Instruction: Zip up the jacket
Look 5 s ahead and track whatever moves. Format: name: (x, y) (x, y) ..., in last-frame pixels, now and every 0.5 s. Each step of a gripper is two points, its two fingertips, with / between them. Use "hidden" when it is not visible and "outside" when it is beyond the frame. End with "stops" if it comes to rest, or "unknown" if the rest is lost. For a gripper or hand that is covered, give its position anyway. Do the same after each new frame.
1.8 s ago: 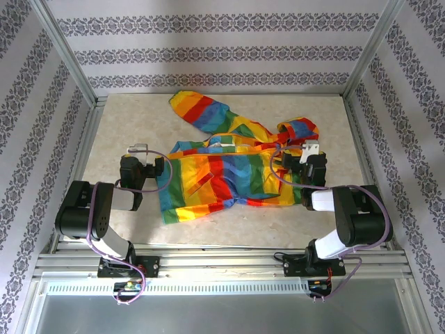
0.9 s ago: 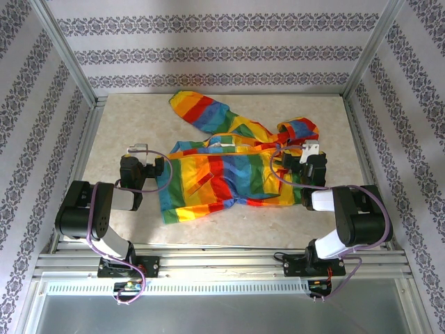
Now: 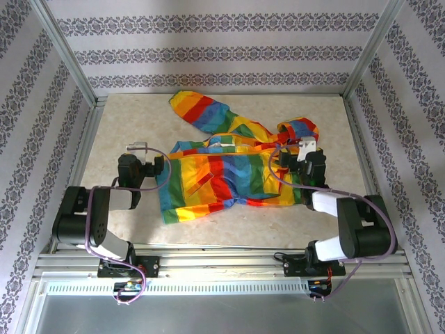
rainbow striped hooded jacket: (233, 162) (233, 162) (233, 162) (228, 165) (217, 168) (205, 166) (203, 161) (209, 154) stops
robot's left gripper: (134, 154)/(158, 155) (148, 136)/(163, 135) (201, 135)/(212, 135) (215, 138)/(225, 138) (177, 160)/(187, 158) (162, 172)/(174, 170) (179, 199)/(186, 198) (177, 183)/(184, 182) (168, 182)/(179, 180) (177, 206)/(190, 204) (190, 196)/(205, 195)
robot's right gripper: (285, 149)/(309, 148) (261, 144)/(283, 140) (238, 172)/(250, 171) (248, 177)/(251, 177) (244, 150)/(244, 150) (237, 146)/(242, 146) (229, 185)/(232, 184) (244, 167)/(248, 166) (226, 182)/(235, 180) (219, 198)/(229, 194) (225, 199)/(231, 197)

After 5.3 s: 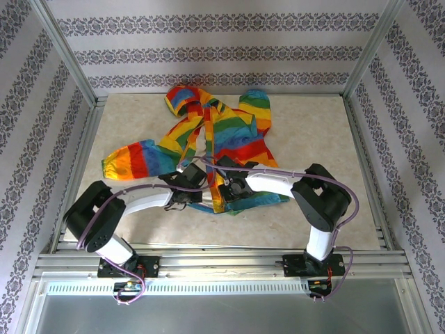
robot's left gripper: (191, 196)/(197, 195) (193, 186)/(193, 186) (212, 211)/(215, 213) (197, 205)/(207, 209) (193, 209)/(202, 211) (190, 203)/(203, 205) (200, 199)/(207, 199) (205, 199)/(213, 199) (211, 201)/(211, 201) (206, 198)/(206, 198) (207, 198)/(207, 198)
robot's right gripper: (227, 197)/(232, 196) (228, 197)/(232, 195) (232, 197)/(238, 196) (228, 195)/(235, 195) (213, 206)/(221, 205) (214, 199)/(214, 199) (214, 190)/(214, 190) (214, 192)/(214, 192) (212, 193)/(218, 194) (212, 187)/(218, 189) (210, 190)/(211, 190)

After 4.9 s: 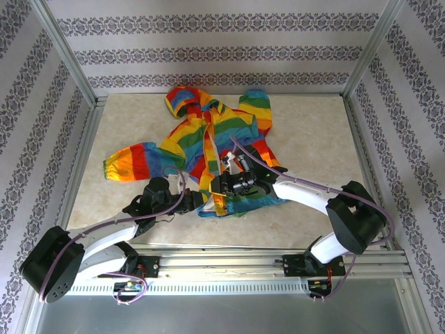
robot's left gripper: (207, 198)/(207, 198) (203, 197)/(206, 195) (201, 196)/(206, 194) (205, 195)/(208, 193) (206, 193)/(210, 191) (207, 191)/(207, 191) (205, 195)/(205, 195) (202, 199)/(202, 199) (201, 201)/(201, 201) (201, 203)/(201, 203) (202, 189)/(211, 187)
robot's right gripper: (209, 190)/(212, 191) (211, 191)/(211, 191) (211, 191)/(211, 191) (210, 191)/(211, 191) (209, 189)/(209, 189) (209, 188)/(209, 188) (221, 192)/(229, 193) (218, 203)/(228, 202) (223, 199)/(224, 199) (228, 184)/(228, 184) (230, 177)/(230, 177)

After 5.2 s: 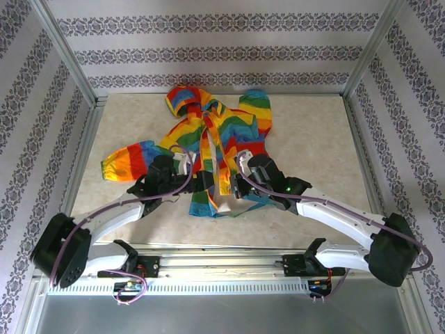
robot's left gripper: (209, 180)/(217, 179) (227, 175)/(231, 173) (231, 173)/(231, 173) (233, 169)/(233, 169) (232, 170)/(232, 170) (219, 169)/(225, 171) (214, 186)/(219, 189) (214, 189)/(220, 193) (218, 189)/(222, 192) (218, 193)/(218, 193) (208, 194)/(215, 198)
robot's right gripper: (230, 179)/(230, 179) (230, 185)/(230, 185) (229, 185)/(239, 178) (230, 194)/(241, 191) (226, 188)/(226, 187) (231, 180)/(231, 180) (231, 181)/(231, 181) (229, 183)/(229, 183) (226, 184)/(226, 184) (231, 182)/(231, 182) (231, 183)/(231, 183)

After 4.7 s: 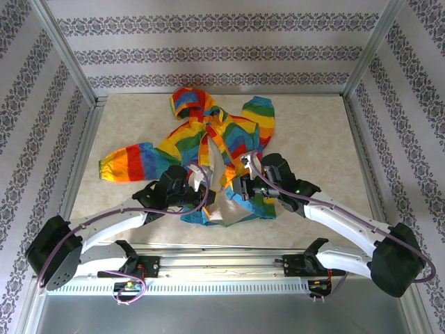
rainbow striped hooded jacket: (207, 157) (207, 157) (208, 159) (208, 159) (208, 161) (208, 165) stops
robot's left gripper: (218, 195)/(218, 195) (200, 196)/(208, 199) (195, 220)/(202, 219) (200, 220)/(207, 218) (204, 215)/(204, 215) (206, 206)/(206, 206) (215, 204)/(215, 204) (216, 199)/(216, 199) stops
robot's right gripper: (231, 183)/(231, 183) (230, 188)/(230, 188) (228, 195)/(228, 195) (228, 197)/(228, 197) (228, 199)/(228, 199) (226, 201)/(226, 201) (226, 197)/(226, 196) stops

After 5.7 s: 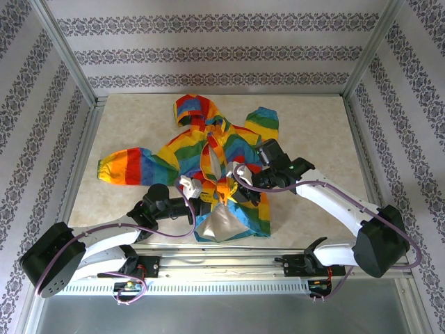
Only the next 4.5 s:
robot's left gripper: (217, 201)/(217, 201) (217, 204)/(217, 204) (217, 209)/(217, 209) (214, 215)/(214, 215) (211, 220)/(211, 220) stops
robot's right gripper: (228, 197)/(228, 197) (227, 197)/(227, 197) (222, 197)/(222, 197) (221, 197)/(224, 191) (225, 196)/(232, 185) (226, 222)/(232, 209) (218, 231)/(222, 217) (218, 224)/(220, 218) (217, 226)/(221, 215) (216, 230)/(219, 217)

